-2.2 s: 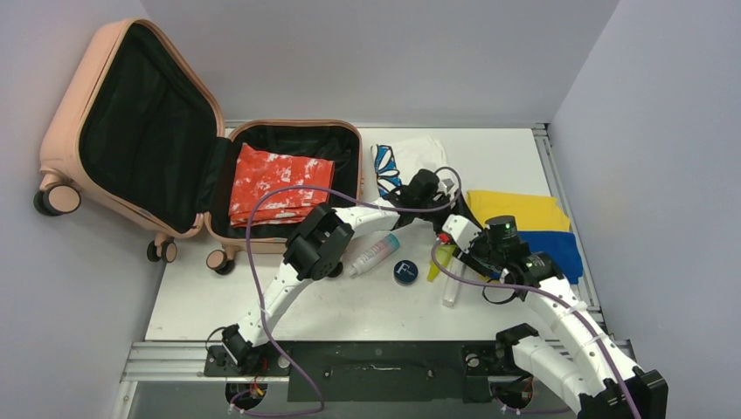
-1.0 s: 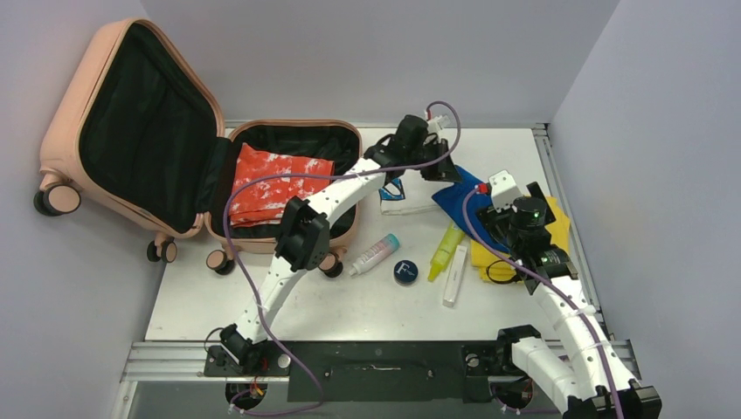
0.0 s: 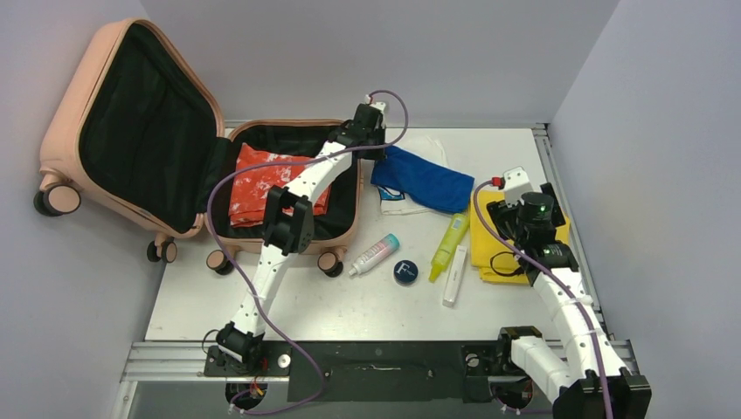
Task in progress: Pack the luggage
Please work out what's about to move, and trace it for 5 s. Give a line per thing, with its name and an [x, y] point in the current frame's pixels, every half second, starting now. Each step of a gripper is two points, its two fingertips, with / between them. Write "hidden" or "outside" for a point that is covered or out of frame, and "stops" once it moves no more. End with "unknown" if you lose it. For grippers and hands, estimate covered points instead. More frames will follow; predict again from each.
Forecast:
robot's left gripper: [381, 155]/[382, 155] [376, 150]/[405, 154] [375, 134]/[405, 140] [366, 164]/[393, 170] [374, 160]/[401, 164] [403, 170]/[426, 166] [453, 219]/[474, 203] [469, 245]/[492, 226] [475, 240]/[496, 221] [479, 238]/[499, 219] [483, 236]/[501, 217]
robot's right gripper: [511, 220]/[548, 208] [519, 230]/[553, 215] [508, 274]/[517, 241] [497, 288]/[499, 255] [499, 263]/[499, 259] [506, 253]/[507, 249] [510, 254]/[512, 250] [511, 253]/[513, 249] [505, 256]/[507, 252] [500, 258]/[502, 254] [497, 274]/[507, 243]

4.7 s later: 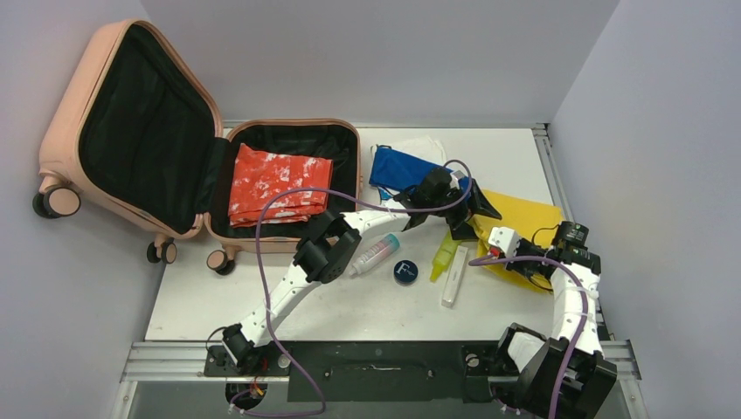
folded yellow cloth: [521, 238] [524, 236] [524, 234] [524, 232] [522, 233] [518, 237] [514, 242] [510, 245] [503, 241] [495, 230] [476, 213]
robot's left gripper: [482, 237]/[501, 218] [484, 236]/[501, 217] [482, 234]/[499, 215] [481, 232]/[497, 212] [479, 231]/[495, 212] [480, 230]/[495, 211] [483, 232]/[496, 213] [485, 234]/[487, 231] [477, 233]/[480, 231] [472, 222]/[476, 221] [461, 202]/[465, 204]
robot's right gripper: [500, 258]/[502, 254] [493, 285]/[502, 251] [491, 277]/[506, 246] [495, 256]/[497, 252] [497, 251]/[501, 245] [494, 246]/[497, 239] [488, 257]/[490, 250] [481, 282]/[490, 247] [502, 263]/[515, 234] [518, 237]/[545, 226] [518, 240]/[541, 240]

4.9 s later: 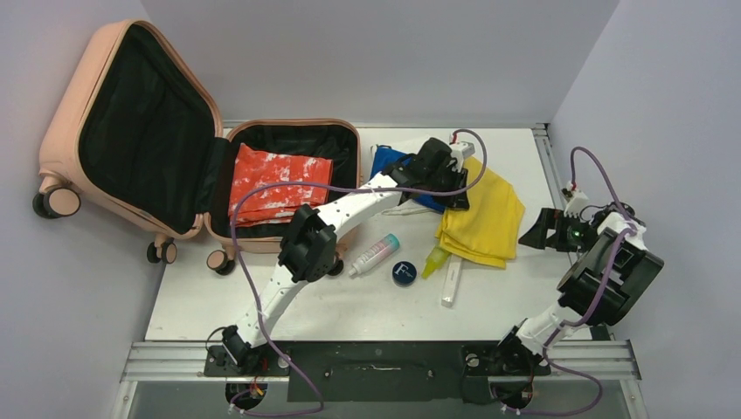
folded yellow cloth: [480, 215] [441, 193] [402, 171] [347, 151] [317, 169] [306, 177] [280, 167] [274, 174] stops
yellow-green bottle: [443, 249] [429, 243] [415, 238] stops
round navy jar: [404, 273] [392, 274] [380, 275] stops
slim white case: [453, 277] [443, 278] [433, 279] stops
robot's left gripper: [463, 204]/[467, 206] [432, 193]/[436, 195] [390, 164]/[395, 166] [322, 137]/[328, 137] [293, 161]/[298, 161] [278, 171]/[282, 170] [251, 165]/[255, 164] [237, 170]/[250, 169] [225, 159]/[254, 161] [230, 132]/[259, 140] [302, 151]/[328, 168]
robot's right gripper: [519, 240]/[541, 242] [510, 234]/[537, 228] [509, 232]/[537, 227] [509, 229]/[538, 222] [509, 228]/[538, 220] [507, 228]/[536, 221] stops

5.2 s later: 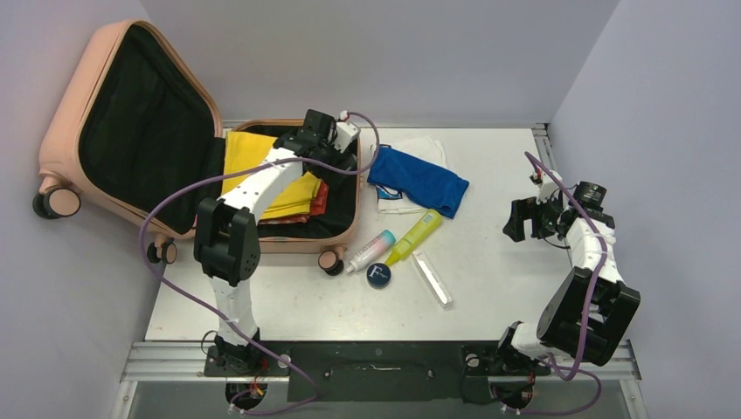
robot's left gripper: [311, 161]/[336, 181] [294, 167]/[319, 187] [281, 163]/[304, 183] [288, 171]/[294, 175] [287, 168]/[293, 171] [293, 167]/[300, 171] [288, 162]/[316, 176] [275, 126]/[306, 137] [248, 150]/[251, 150] [250, 160]/[251, 160] [266, 149]/[296, 161]
robot's right gripper: [504, 230]/[532, 222] [504, 230]/[532, 222] [503, 230]/[532, 222] [503, 230]/[531, 222] [503, 230]/[532, 221] [503, 230]/[531, 222] [503, 231]/[531, 222] [503, 231]/[531, 222] [502, 231]/[531, 222] [502, 231]/[531, 222] [474, 217]/[499, 199]

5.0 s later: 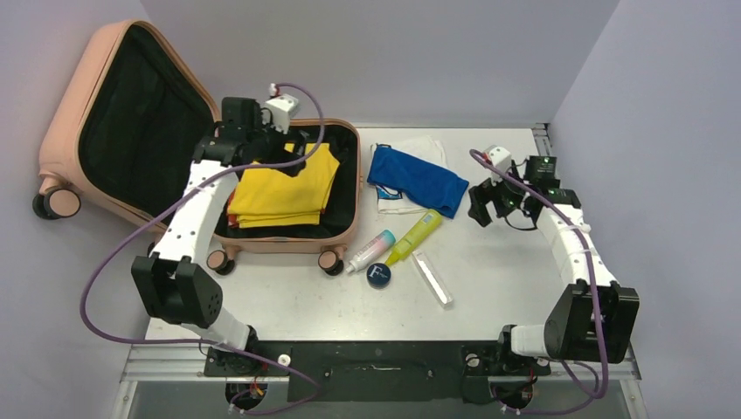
blue towel: [418, 179] [418, 179] [418, 179] [418, 179] [425, 181] [434, 183] [441, 185] stops
white cloth with blue print: [411, 176] [411, 176] [411, 176] [411, 176] [418, 177] [427, 178] [434, 178] stops
robot's left gripper: [274, 149]/[304, 163] [310, 166]/[334, 189] [314, 161]/[338, 185] [325, 167]/[348, 191] [327, 168]/[350, 192] [337, 167]/[359, 191] [382, 155]/[404, 172] [392, 167]/[414, 178] [386, 180]/[409, 183] [389, 180]/[408, 178] [393, 184]/[408, 180]
robot's right gripper: [470, 213]/[495, 195] [452, 190]/[479, 186] [452, 188]/[474, 197] [446, 185]/[459, 193] [453, 192]/[455, 193] [467, 182]/[471, 182] [477, 190]/[497, 189] [476, 191]/[501, 176] [469, 199]/[492, 182] [465, 205]/[487, 187] [465, 205]/[488, 187]

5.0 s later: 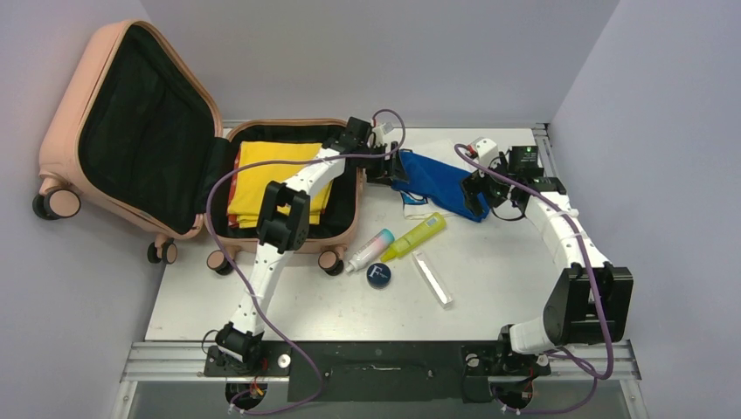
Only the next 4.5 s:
robot's left gripper: [393, 184]/[408, 180] [398, 182]/[405, 180] [402, 176]/[404, 175] [401, 165]/[402, 165] [401, 163]/[402, 162] [402, 162]/[402, 162] [403, 158]/[404, 158] [415, 162]/[416, 161] [433, 180]/[434, 179] [402, 147]/[402, 146]
robot's right gripper: [465, 205]/[488, 187] [466, 204]/[489, 186] [466, 218]/[486, 197] [465, 228]/[475, 199] [463, 231]/[467, 205] [470, 219]/[471, 215] [477, 209]/[478, 207] [497, 196]/[498, 193] [509, 216]/[514, 200] [487, 213]/[498, 189]

